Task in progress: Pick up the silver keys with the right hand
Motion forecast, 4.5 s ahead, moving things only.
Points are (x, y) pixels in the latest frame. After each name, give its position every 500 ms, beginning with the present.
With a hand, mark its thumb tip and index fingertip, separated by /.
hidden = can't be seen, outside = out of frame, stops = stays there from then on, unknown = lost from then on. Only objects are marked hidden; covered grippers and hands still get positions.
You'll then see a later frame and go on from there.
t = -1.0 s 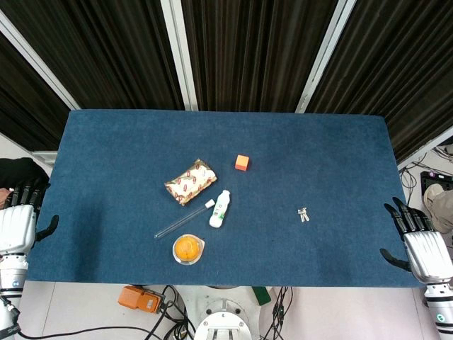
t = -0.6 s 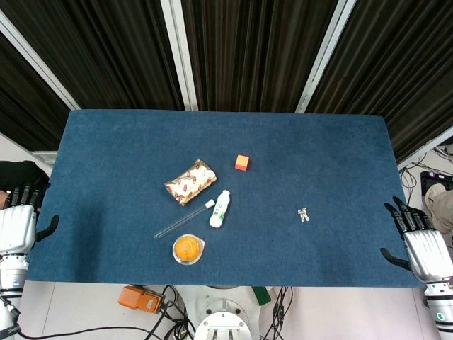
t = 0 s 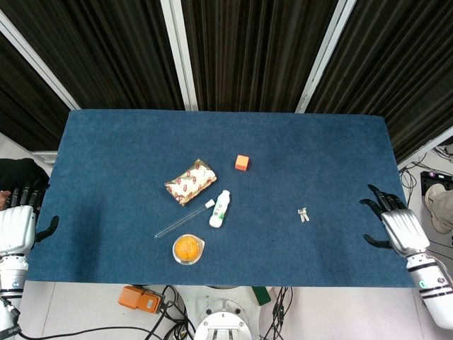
silver keys: (304, 215) (304, 215) (304, 215) (304, 215) (304, 215) (304, 215) (303, 214) (302, 211) (297, 201) (282, 173)
left robot hand: (57, 217)/(38, 182) (54, 216)/(35, 190) stops
right robot hand: (365, 236)/(360, 202) (333, 216)/(327, 195) (316, 212)/(310, 197) (309, 212)/(306, 202) (306, 211)/(305, 206) (304, 211)/(304, 207) (303, 210)/(303, 207) (302, 208)/(302, 205) (297, 199)/(297, 197) (283, 170)/(284, 167)

